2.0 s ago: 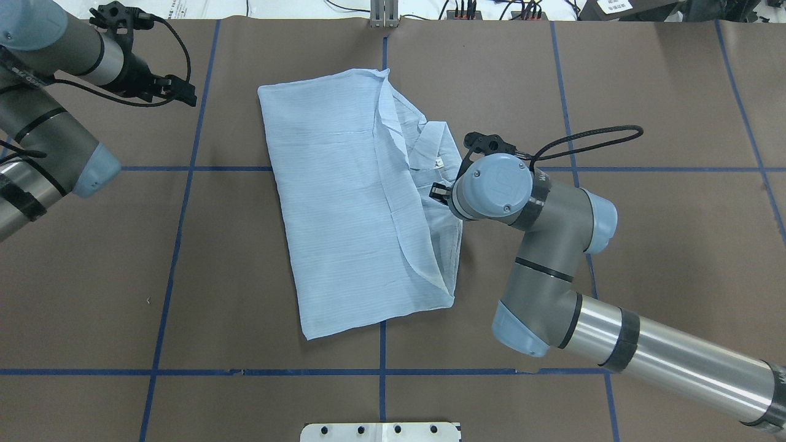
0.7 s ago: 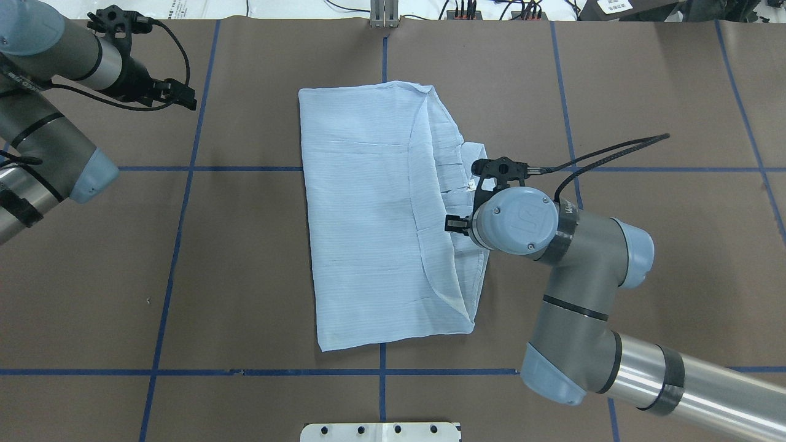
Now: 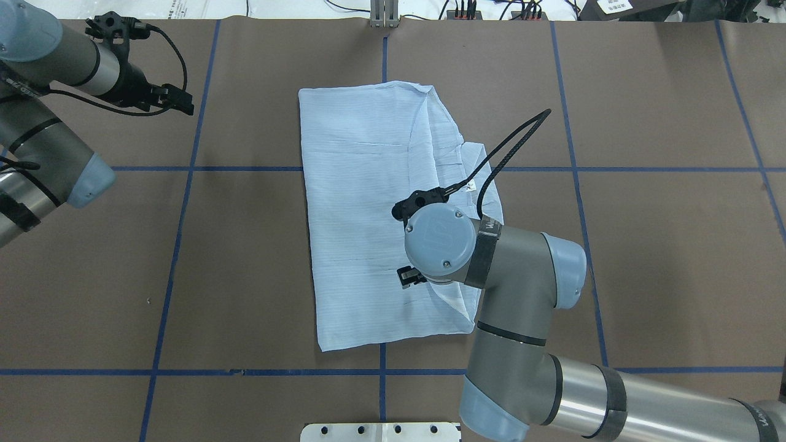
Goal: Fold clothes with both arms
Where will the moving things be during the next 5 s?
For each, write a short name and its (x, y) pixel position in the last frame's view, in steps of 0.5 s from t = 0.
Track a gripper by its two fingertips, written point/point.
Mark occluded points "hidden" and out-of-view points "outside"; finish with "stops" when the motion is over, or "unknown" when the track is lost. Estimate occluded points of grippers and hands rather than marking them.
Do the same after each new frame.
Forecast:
robot's left gripper: (152, 107)/(192, 110) (152, 107)/(192, 111) (152, 107)/(192, 111) (152, 107)/(192, 111) (152, 107)/(192, 111) (152, 107)/(192, 111) (152, 107)/(192, 111) (153, 107)/(193, 110) (154, 107)/(194, 110) (155, 107)/(195, 109) (210, 145)/(249, 144)
robot's right gripper: (420, 277)/(464, 260) (428, 293)/(459, 269) (439, 288)/(446, 282) (435, 298)/(444, 290) (435, 299)/(446, 290) (434, 302)/(446, 290) (441, 290)/(441, 290) (469, 280)/(469, 280) (486, 299)/(487, 298) (472, 303)/(509, 290) (467, 255)/(514, 244)

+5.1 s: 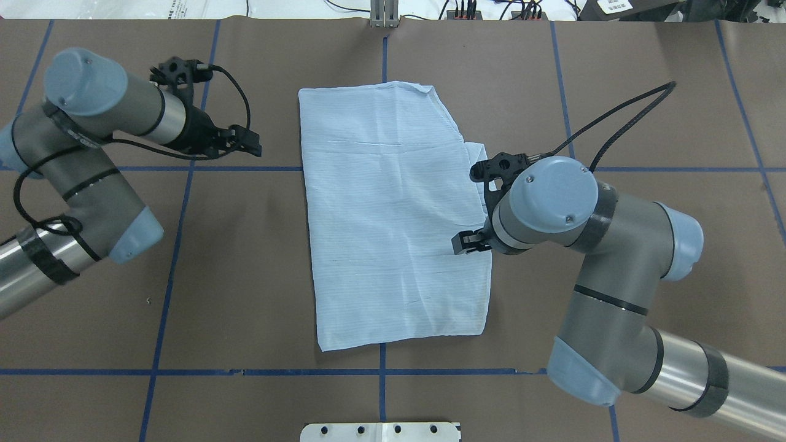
robot's left gripper: (218, 153)/(258, 152) (283, 245)/(325, 240) (303, 300)/(347, 292) (312, 320)/(351, 313) (321, 330)/(350, 326) (333, 330)/(334, 329) stops
robot's right gripper: (468, 251)/(516, 241) (493, 238)/(539, 231) (497, 237)/(542, 231) (497, 237)/(543, 231) (497, 237)/(543, 232) (494, 237)/(540, 234) (474, 261)/(519, 274) (444, 305)/(483, 332) (432, 314)/(468, 345) (432, 315)/(456, 338) (436, 320)/(444, 328)

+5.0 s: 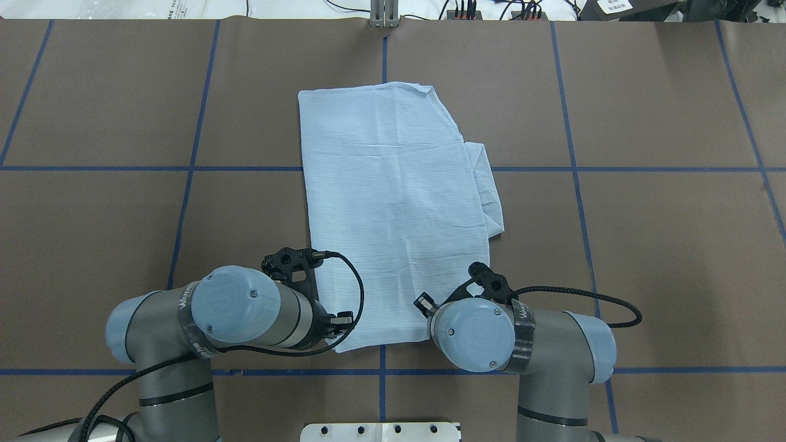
light blue shirt: (395, 216) (395, 218) (398, 251) (397, 254) (396, 239) (396, 220) (395, 203) stops
robot's left gripper: (333, 331)/(333, 331) (332, 331)/(333, 331) (328, 342)/(328, 342) (316, 347)/(317, 347) (313, 253)/(314, 253) (323, 173)/(323, 173) (327, 151)/(327, 151) (326, 151)/(326, 151) (328, 145)/(329, 145) (308, 146)/(338, 143) (299, 156)/(341, 153)
robot's right gripper: (437, 321)/(443, 327) (438, 321)/(438, 322) (442, 355)/(443, 355) (433, 345)/(434, 346) (431, 257)/(432, 258) (434, 186)/(435, 186) (426, 147)/(427, 148) (426, 145)/(426, 145) (413, 141)/(431, 147) (417, 127)/(459, 140) (434, 129)/(478, 141)

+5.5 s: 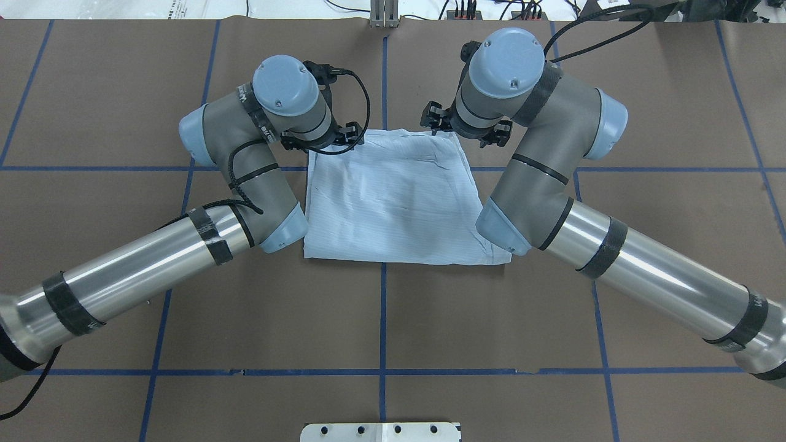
robot's left gripper: (310, 147)/(351, 145) (313, 138)/(354, 137) (297, 116)/(339, 116) (255, 113)/(298, 116) (252, 114)/(294, 118) stops
robot's right gripper: (436, 132)/(480, 143) (436, 133)/(480, 144) (427, 133)/(470, 142) (404, 131)/(445, 133) (400, 137)/(438, 135) (405, 139)/(436, 133) (403, 137)/(435, 130) (415, 138)/(423, 136) (427, 134)/(427, 134) (426, 131)/(434, 129) (423, 121)/(459, 116)

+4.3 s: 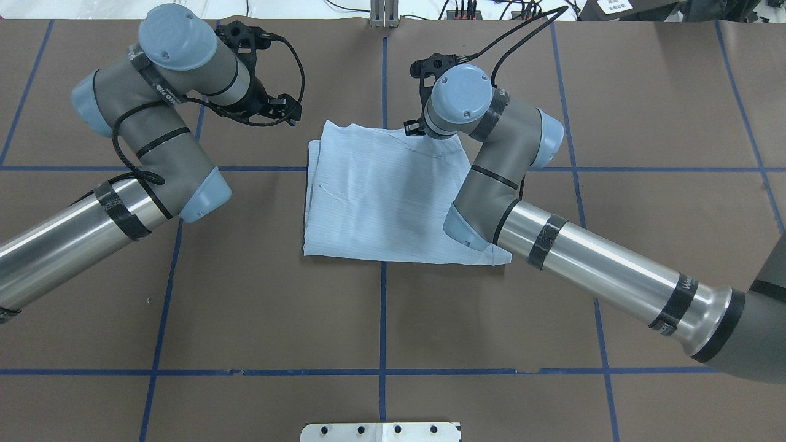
robot's left gripper: (251, 118)/(293, 121) (253, 118)/(296, 122) (221, 121)/(267, 129) (111, 120)/(161, 139) outside/(9, 147) outside outside outside outside outside outside
robot's right gripper: (430, 131)/(431, 131) (418, 127)/(448, 123) (455, 103)/(498, 99) (576, 89)/(619, 78) (726, 131)/(769, 117) outside outside outside stops

